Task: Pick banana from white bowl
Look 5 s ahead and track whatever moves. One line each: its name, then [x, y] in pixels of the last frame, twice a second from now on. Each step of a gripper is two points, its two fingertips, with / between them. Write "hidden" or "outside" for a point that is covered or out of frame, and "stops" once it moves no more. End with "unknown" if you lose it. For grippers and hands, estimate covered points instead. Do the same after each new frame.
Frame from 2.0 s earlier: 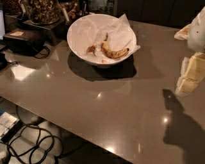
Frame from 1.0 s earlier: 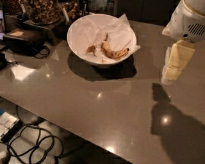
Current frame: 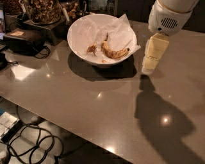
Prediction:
robot gripper with yellow fingers: [146, 72]/[151, 29] [133, 65]/[138, 25] [120, 57]/[126, 22] [114, 54]/[123, 23] [110, 52]/[120, 24] [106, 51]/[117, 25] [101, 50]/[112, 25] [100, 49]/[112, 27] [101, 49]/[112, 29] [102, 50]/[115, 32] [103, 52]/[116, 35]

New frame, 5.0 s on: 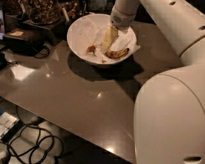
robot gripper with yellow fingers: [103, 52]/[116, 35] [105, 53]/[115, 39] [106, 54]/[115, 41] [106, 54]/[114, 43] [105, 55]/[114, 44] [107, 55]/[115, 45] [106, 56]/[114, 46] [107, 57]/[115, 47] [107, 58]/[115, 49] [107, 59]/[114, 50] [107, 59]/[113, 51]

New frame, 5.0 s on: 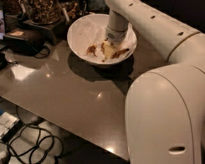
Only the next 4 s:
overripe banana: [112, 52] [111, 51] [111, 51] [111, 46] [111, 44] [110, 45] [109, 45] [108, 46] [104, 49]
robot gripper with yellow fingers: [107, 59]/[113, 51] [109, 58]/[113, 51] [110, 59]/[114, 51] [110, 55]/[113, 47] [110, 54]/[113, 45] [109, 55]/[113, 46] [108, 56]/[112, 46] [107, 57]/[111, 47] [105, 61]/[109, 50]

